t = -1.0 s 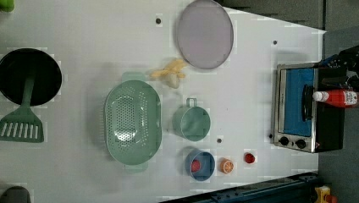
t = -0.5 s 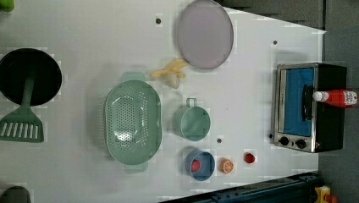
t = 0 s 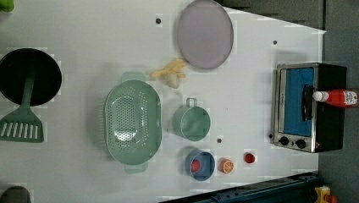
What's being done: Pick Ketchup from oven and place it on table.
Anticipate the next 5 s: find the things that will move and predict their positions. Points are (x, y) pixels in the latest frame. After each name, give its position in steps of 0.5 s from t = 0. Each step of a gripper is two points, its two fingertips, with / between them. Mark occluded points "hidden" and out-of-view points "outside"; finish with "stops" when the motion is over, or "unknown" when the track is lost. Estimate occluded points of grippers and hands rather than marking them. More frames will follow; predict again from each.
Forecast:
red ketchup bottle: (339, 98) (339, 98) (339, 98) (339, 98) (340, 96) (344, 94) (356, 90) (346, 82) (319, 74) (288, 83) (257, 96)
black robot gripper: outside outside outside (352, 81)/(352, 108) (347, 83)/(346, 109) (348, 85)/(347, 107) outside outside (311, 59)/(328, 80) (287, 70)/(302, 90) (258, 84)/(271, 103)

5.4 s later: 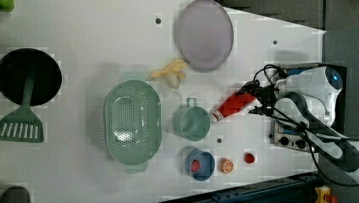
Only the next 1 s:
black robot gripper: (237, 93)/(249, 112) (242, 94)/(258, 112) outside

